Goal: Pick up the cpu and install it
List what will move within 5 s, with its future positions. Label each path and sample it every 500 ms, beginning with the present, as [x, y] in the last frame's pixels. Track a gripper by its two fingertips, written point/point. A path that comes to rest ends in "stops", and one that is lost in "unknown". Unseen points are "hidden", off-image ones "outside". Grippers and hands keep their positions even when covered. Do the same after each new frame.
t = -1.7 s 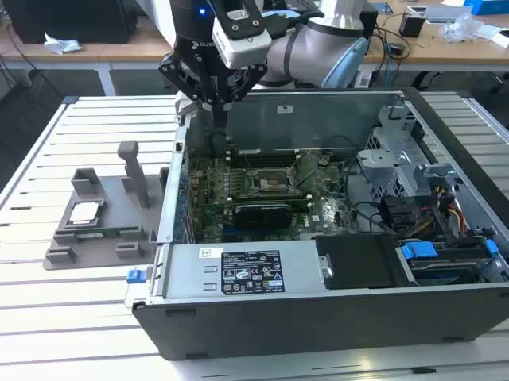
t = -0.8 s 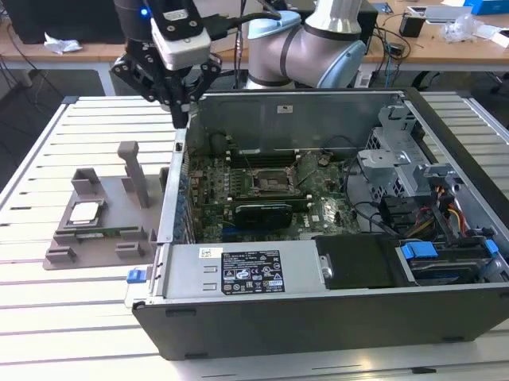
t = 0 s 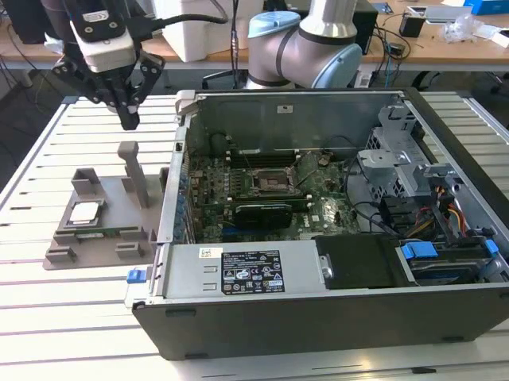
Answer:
gripper: [127, 126]/[127, 126] [113, 126]/[113, 126] [97, 127]/[97, 127] [80, 127]/[79, 127] [65, 128]/[65, 128] [52, 128]/[52, 128] [38, 129]/[37, 129] [13, 129]/[12, 129] outside outside outside

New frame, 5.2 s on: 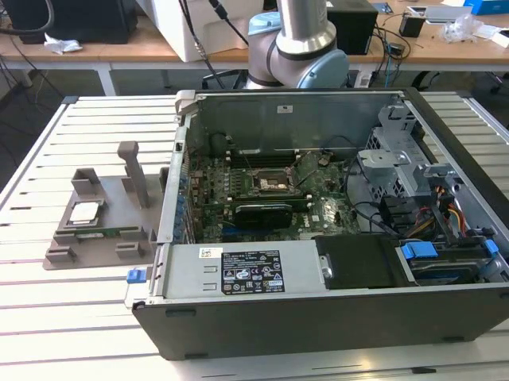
gripper: outside outside outside outside outside [20, 143]/[19, 143] [25, 143]/[24, 143] [25, 143]/[25, 143] [25, 143]/[25, 143] [32, 144]/[18, 143] [41, 142]/[8, 142]

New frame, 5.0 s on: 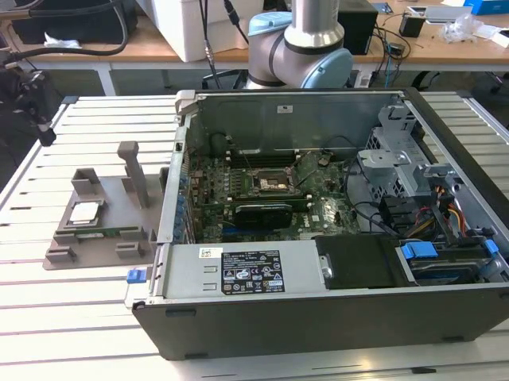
gripper: [41, 142]/[8, 142] [44, 142]/[2, 143] [44, 142]/[2, 144] [47, 147]/[6, 149] [50, 152]/[9, 154] [52, 157]/[12, 158] [55, 161]/[16, 163] [57, 165]/[18, 167] [59, 168]/[21, 170] [62, 172]/[23, 174] [64, 175]/[26, 177]

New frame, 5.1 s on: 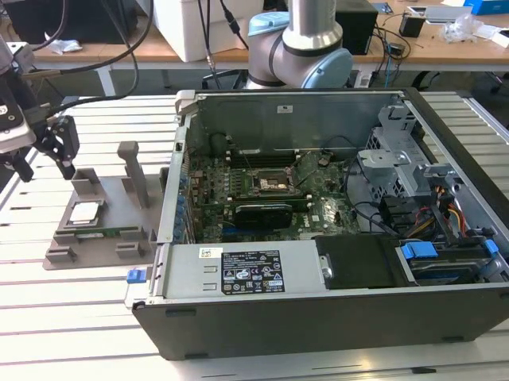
gripper: [64, 176]/[26, 178] [66, 179]/[29, 181] [67, 181]/[30, 183] [69, 185]/[33, 187] [71, 188]/[35, 189] [73, 191]/[37, 193] [75, 195]/[40, 197] [77, 198]/[42, 200] [79, 200]/[44, 202] [80, 203]/[46, 205] [82, 206]/[48, 208]

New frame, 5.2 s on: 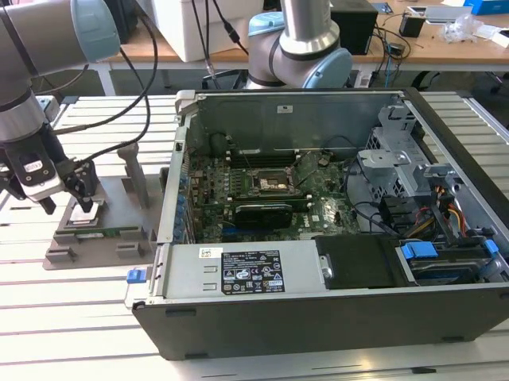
gripper: [83, 208]/[50, 210] [85, 212]/[52, 214] [87, 215]/[55, 217] [88, 217]/[56, 219] [86, 213]/[53, 215] [92, 214]/[59, 215] [93, 212]/[60, 215] [95, 212]/[63, 215] stops

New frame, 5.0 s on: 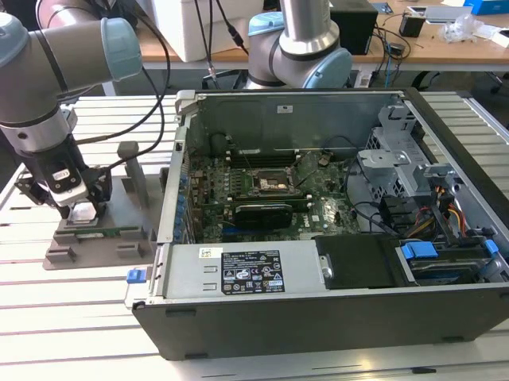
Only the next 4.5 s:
silver CPU chip: [84, 212] [84, 212] [82, 210] [79, 206] [76, 201] [73, 195] [65, 183] [58, 171] [52, 160] [46, 149]
gripper: [97, 212]/[65, 215] [97, 213]/[65, 215] [94, 213]/[68, 215] [94, 213]/[68, 215] [89, 205]/[62, 207] [84, 196]/[56, 198] [77, 183]/[48, 184] [69, 168]/[38, 169] [65, 161]/[34, 163] [60, 151]/[27, 153]

